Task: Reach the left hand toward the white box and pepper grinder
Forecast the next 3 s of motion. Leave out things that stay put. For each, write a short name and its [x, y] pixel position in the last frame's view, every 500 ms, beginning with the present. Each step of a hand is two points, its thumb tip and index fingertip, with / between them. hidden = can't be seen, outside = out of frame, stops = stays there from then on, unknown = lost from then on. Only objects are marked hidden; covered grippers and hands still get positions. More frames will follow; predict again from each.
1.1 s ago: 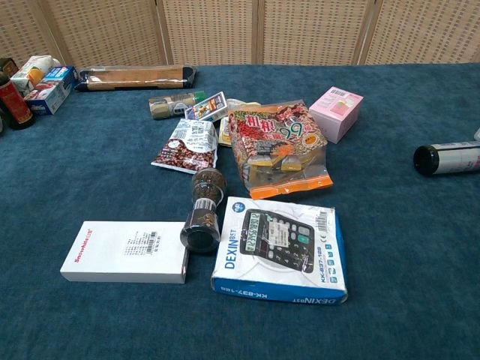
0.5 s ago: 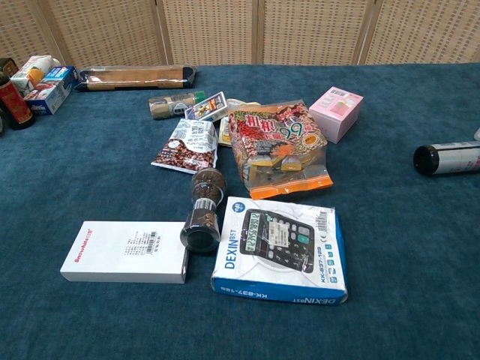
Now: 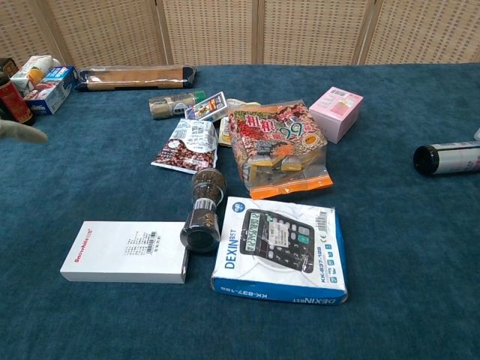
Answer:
white rectangular box: [127, 252] [127, 252] [127, 252] [124, 247] [114, 205] [84, 76] [54, 4]
left robot hand: [0, 218]/[46, 138] [35, 266]/[102, 190] [94, 286]/[152, 215] [114, 280]/[165, 212] [106, 233]/[147, 170] [97, 153]/[132, 85] outside

